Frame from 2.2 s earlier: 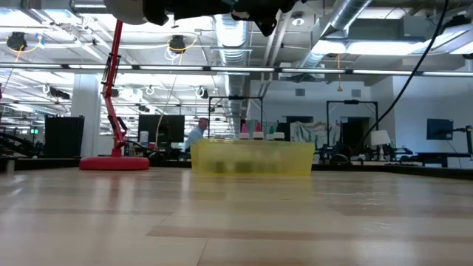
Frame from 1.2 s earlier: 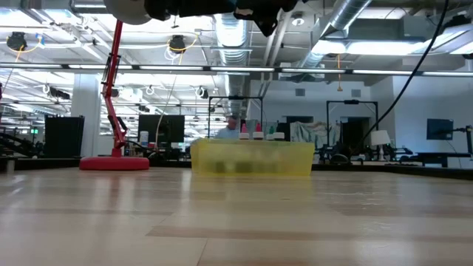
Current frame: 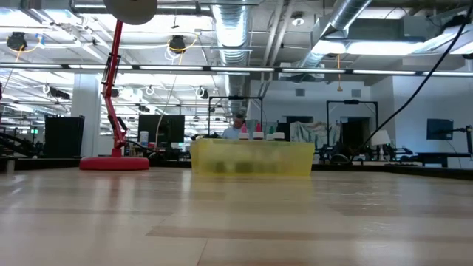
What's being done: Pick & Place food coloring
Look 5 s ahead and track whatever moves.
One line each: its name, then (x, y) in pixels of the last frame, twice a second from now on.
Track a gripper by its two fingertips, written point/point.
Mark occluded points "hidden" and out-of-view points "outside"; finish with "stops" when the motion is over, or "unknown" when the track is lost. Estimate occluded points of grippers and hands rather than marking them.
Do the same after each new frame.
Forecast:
robot's left gripper: outside outside outside outside outside outside (203, 23)/(217, 22) (184, 63)/(195, 66) (140, 91)/(150, 91) (125, 99)/(134, 99) (125, 99)/(134, 99)
robot's right gripper: outside outside outside outside outside outside (261, 25)/(261, 25) (273, 97)/(274, 98) (249, 130)/(250, 130) (235, 143)/(236, 143) (233, 151)/(234, 151)

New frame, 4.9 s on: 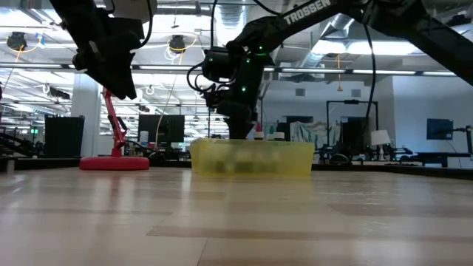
robot's right gripper: (233, 152)/(234, 151) (231, 152)/(233, 152) (233, 154)/(234, 153) (231, 155)/(232, 155) (228, 154)/(230, 154) (225, 153)/(228, 153) (233, 138)/(234, 138) (240, 137)/(243, 137) (237, 141)/(243, 140) (240, 148)/(245, 146) (241, 152)/(247, 150)

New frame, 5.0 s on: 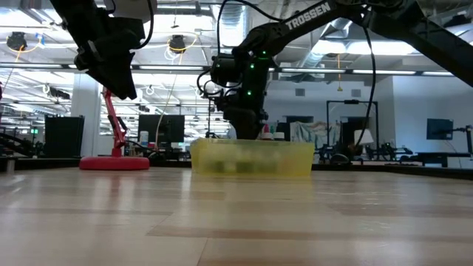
robot's right gripper: (241, 152)/(247, 150) (245, 158)/(249, 154) (245, 158)/(245, 153) (255, 159)/(250, 154) (273, 159)/(268, 156) (271, 159)/(269, 158) (268, 158)/(267, 158) (275, 159)/(271, 159) (286, 164)/(282, 164) (281, 171)/(277, 170) (280, 171)/(278, 170)

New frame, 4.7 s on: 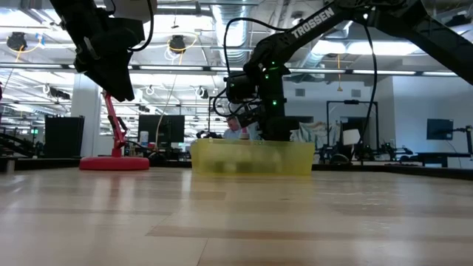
red food coloring bottle: hidden hidden (255, 131) (250, 119) (245, 106) (239, 94) (239, 93) (239, 93) (239, 92) (240, 92) (237, 95)
robot's left gripper: (124, 101)/(131, 100) (124, 101)/(131, 100) (124, 101)/(131, 100) (174, 73)/(179, 73) (211, 75)/(210, 91) (224, 67)/(225, 78) (226, 74)/(224, 86) (223, 81)/(222, 89) (223, 82)/(223, 88) (224, 82)/(223, 88) (220, 84)/(221, 85)
robot's right gripper: (280, 171)/(277, 170) (280, 170)/(279, 170) (270, 138)/(269, 138) (265, 102)/(263, 103) (260, 97)/(258, 98) (257, 95)/(255, 97) (256, 94)/(254, 95) (256, 93)/(254, 94) (256, 93)/(254, 94) (268, 90)/(262, 92) (282, 46)/(278, 49)

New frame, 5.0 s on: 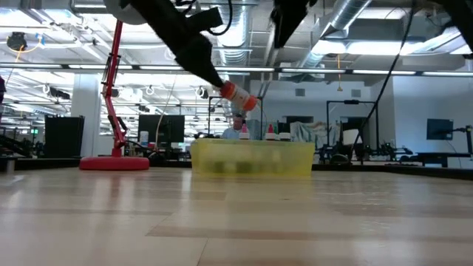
red food coloring bottle: (236, 94) (245, 116) (245, 122) (245, 129) (241, 129) (240, 130) (248, 130) (253, 130) (247, 140) (235, 145) (221, 142)
robot's left gripper: (220, 84)/(221, 86) (232, 102)/(234, 103) (239, 108)/(239, 110) (236, 113)/(236, 114) (232, 114)/(232, 116) (234, 115)/(234, 116) (245, 116)/(244, 117) (247, 116)/(245, 117) (244, 120)/(242, 121) (227, 139)/(226, 140) (218, 127)/(215, 128)
robot's right gripper: (280, 50)/(276, 53) (315, 22)/(309, 31) (323, 38)/(319, 43) (325, 44)/(325, 48) (341, 49)/(344, 53) (354, 62)/(358, 66) (352, 79)/(355, 82) (351, 87)/(355, 90) stops

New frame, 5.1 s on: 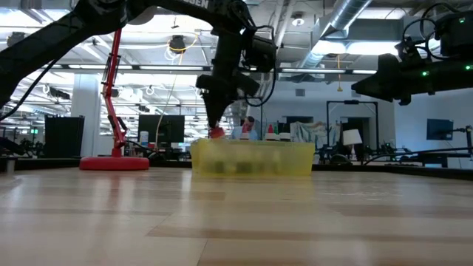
robot's left gripper: (212, 126)/(209, 127) (212, 130)/(208, 130) (211, 135)/(208, 136) (222, 134)/(217, 134) (218, 129)/(215, 131) (214, 100)/(215, 97) (189, 92)/(191, 88) (164, 110)/(167, 108) (154, 110)/(158, 107) (145, 104)/(149, 101) (134, 97)/(135, 96)

